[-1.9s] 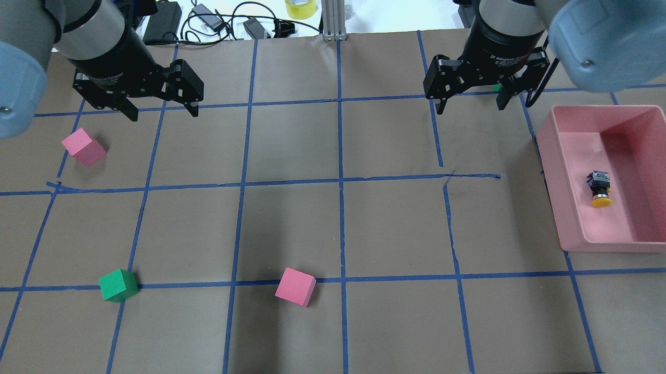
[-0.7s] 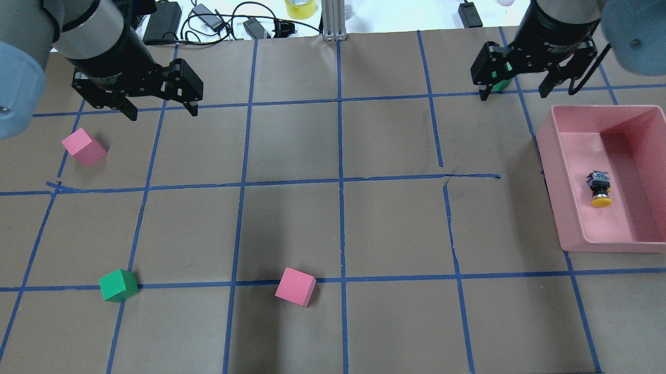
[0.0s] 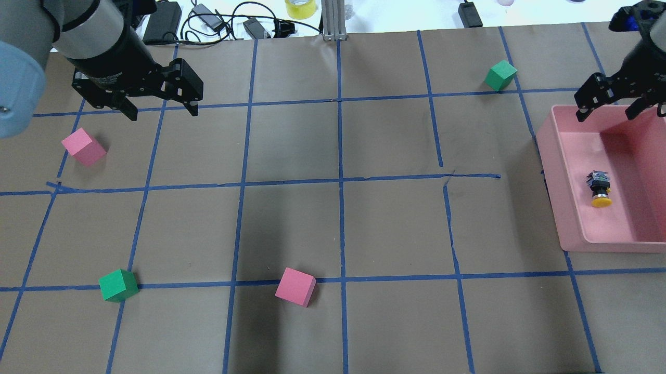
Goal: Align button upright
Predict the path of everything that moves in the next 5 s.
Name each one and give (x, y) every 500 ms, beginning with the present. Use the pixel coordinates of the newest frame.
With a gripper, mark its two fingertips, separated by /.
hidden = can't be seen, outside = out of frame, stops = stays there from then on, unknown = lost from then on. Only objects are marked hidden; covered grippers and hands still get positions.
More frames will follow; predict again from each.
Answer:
robot's right gripper: (580, 119)/(626, 117) (588, 151)/(632, 151) (586, 160)/(628, 160) (589, 165)/(632, 164) (578, 162)/(618, 162) (573, 160)/(612, 161) (575, 161)/(615, 161) (577, 167)/(618, 167) (573, 176)/(613, 176) stops

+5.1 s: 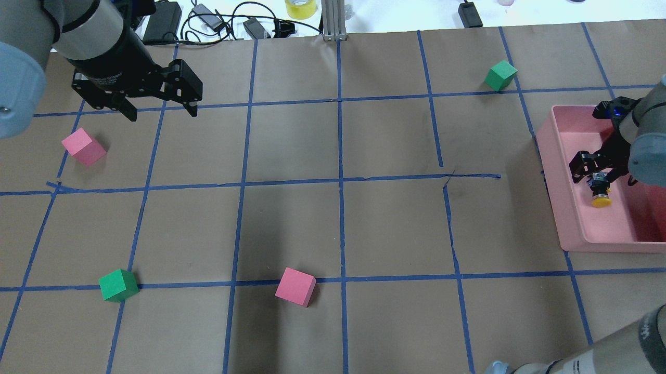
robot's right gripper: (575, 179)/(608, 179) (580, 181)/(600, 180) (589, 180)/(591, 180) (593, 174)/(595, 174) (586, 170)/(602, 169) (576, 164)/(601, 164) (572, 163)/(601, 165) (577, 165)/(608, 167) (580, 165)/(612, 169) (573, 161)/(604, 167) (573, 161)/(604, 168)

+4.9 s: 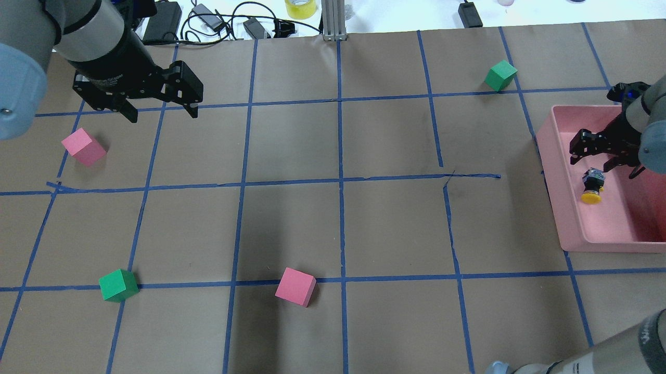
yellow-capped black push button: (592, 186) (592, 186) (592, 186) (592, 186) (592, 186) (592, 186) (592, 186) (594, 186) (595, 186) (603, 177) (611, 144)
robot's right gripper: (573, 161)/(603, 168) (574, 162)/(605, 168) (575, 163)/(606, 168) (579, 165)/(610, 170) (582, 167)/(613, 172) (580, 173)/(611, 178) (579, 177)/(610, 182) (583, 181)/(608, 184) (587, 181)/(604, 183) (593, 174)/(611, 176) (598, 139)/(617, 140)

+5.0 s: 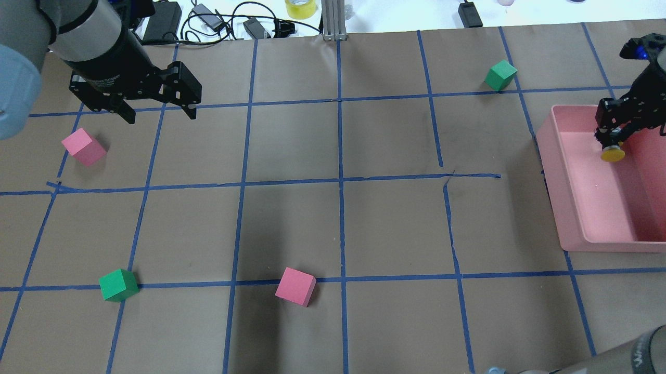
yellow-capped black push button: (611, 143) (545, 121) (449, 126) (361, 151) (338, 175) (330, 190) (333, 196) stops
robot's left gripper: (135, 119)/(191, 114) (135, 119)/(191, 114) (135, 120)/(192, 115) (135, 119)/(192, 114) (135, 119)/(191, 114) (135, 119)/(191, 114) (135, 119)/(191, 114) (135, 119)/(191, 114) (134, 119)/(191, 114) (134, 116)/(190, 111) (163, 130)/(217, 127)
robot's right gripper: (598, 139)/(617, 139) (538, 114)/(557, 111) (428, 119)/(445, 114) (349, 148)/(365, 143) (324, 174)/(340, 170) (320, 188)/(336, 184) (323, 194)/(339, 191) (324, 195)/(339, 191) (317, 189)/(344, 182) (331, 167)/(367, 158) (399, 134)/(445, 127)

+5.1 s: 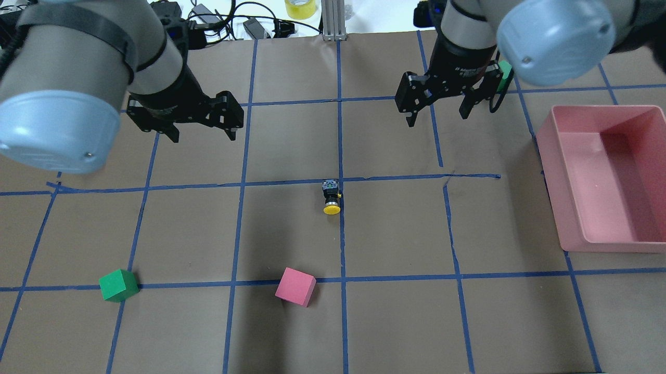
yellow-capped black push button: (332, 196) (332, 196) (332, 196) hidden hidden (332, 196) hidden hidden hidden hidden (330, 182)
robot's left gripper: (179, 138)/(231, 135) (235, 165)/(281, 158) (270, 182)/(313, 171) (284, 184)/(322, 171) (298, 192)/(335, 179) (309, 204)/(345, 193) (315, 206)/(351, 199) (318, 203)/(350, 200) (328, 197)/(341, 196) (326, 191)/(339, 190) (320, 182)/(333, 179)
robot's right gripper: (410, 123)/(459, 116) (434, 97)/(490, 90) (445, 99)/(500, 93) (443, 102)/(497, 96) stops

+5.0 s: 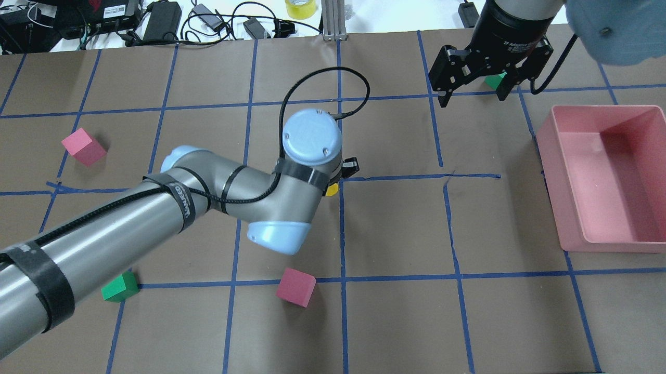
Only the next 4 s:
yellow-capped black push button: (330, 182) (332, 183) (343, 180) stops
robot's left gripper: (320, 182)/(333, 179) (324, 188)/(336, 181) (340, 184)/(348, 173) (341, 179)/(347, 167) (340, 181)/(345, 169) (335, 180)/(345, 158) (314, 161)/(333, 128) (261, 154)/(298, 125) (177, 136)/(233, 129)

